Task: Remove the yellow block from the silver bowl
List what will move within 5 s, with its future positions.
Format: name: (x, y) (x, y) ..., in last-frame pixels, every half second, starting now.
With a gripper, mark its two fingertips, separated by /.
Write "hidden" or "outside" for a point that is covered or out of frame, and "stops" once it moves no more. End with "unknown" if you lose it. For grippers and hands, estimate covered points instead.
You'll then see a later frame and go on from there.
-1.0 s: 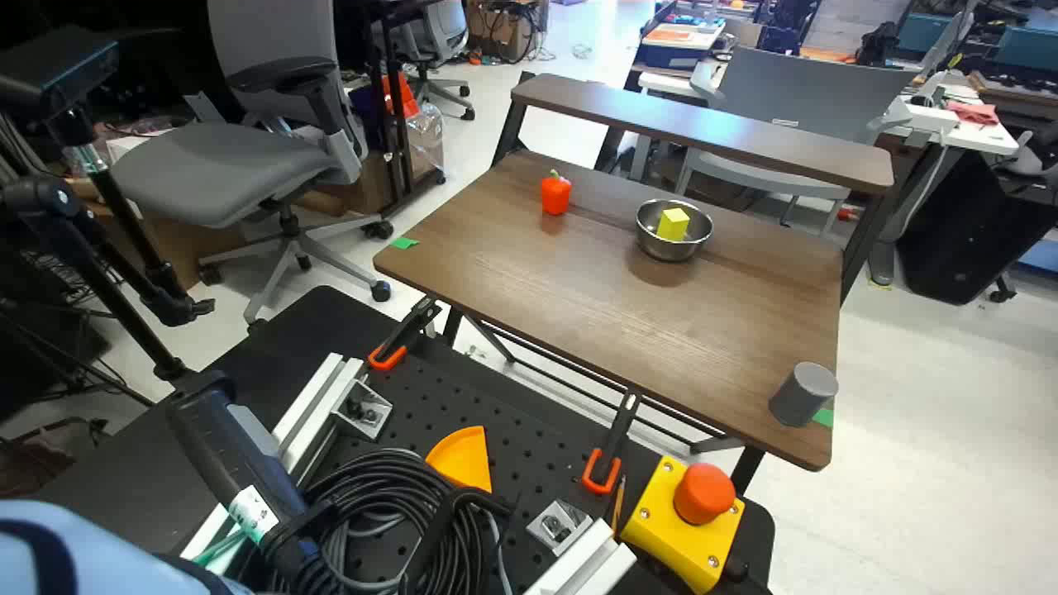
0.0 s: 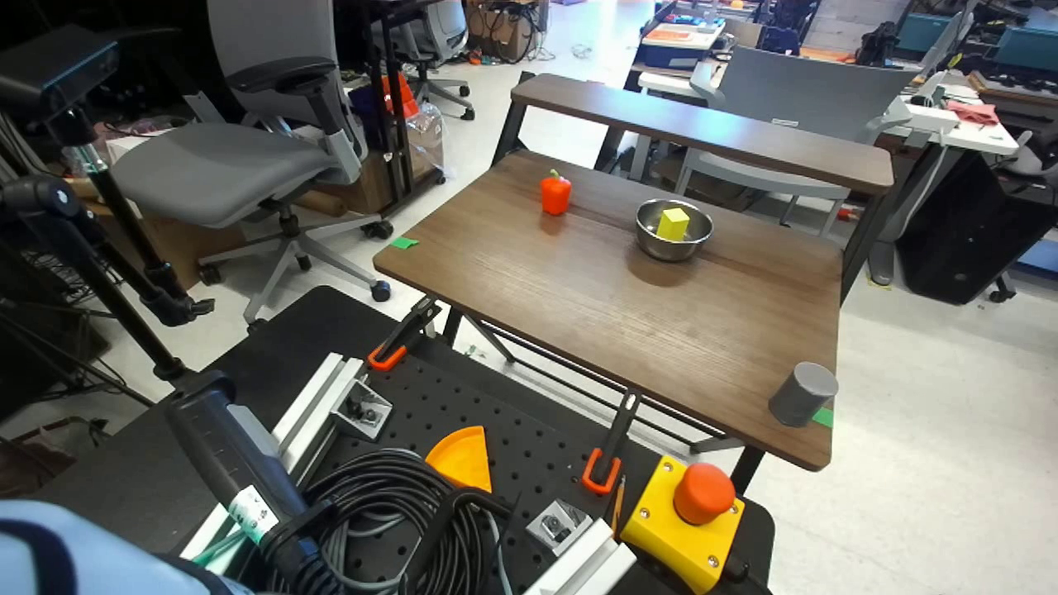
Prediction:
yellow block: (671, 230) (671, 230) (671, 230) (671, 230) (671, 230) (671, 230) (671, 230) (671, 230) (670, 230) (673, 227) (692, 176)
gripper: outside outside (740, 112)/(673, 81) (719, 163)/(669, 131) (705, 188)/(662, 156) (702, 200)/(660, 170) (708, 220)/(668, 190) (703, 233)/(662, 203) (684, 230)/(665, 216) (686, 229)/(671, 217) (708, 167)/(688, 155)

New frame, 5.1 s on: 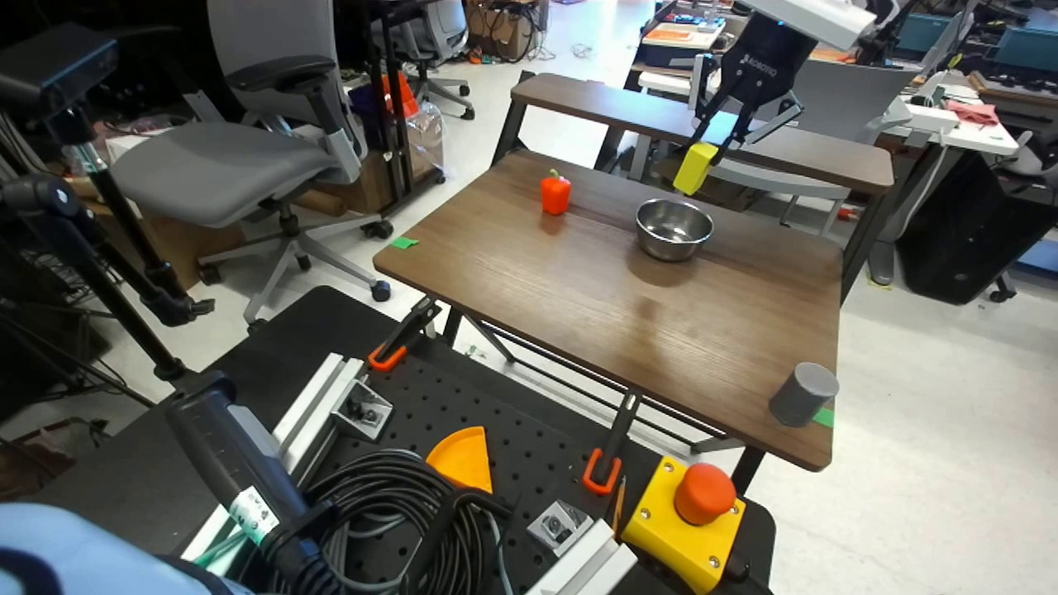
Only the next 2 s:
yellow block: (694, 169) (687, 244) (679, 319) stops
gripper: (713, 166)/(692, 154) (732, 260)/(707, 247) (696, 315)/(672, 304) (704, 331)/(652, 309) unknown

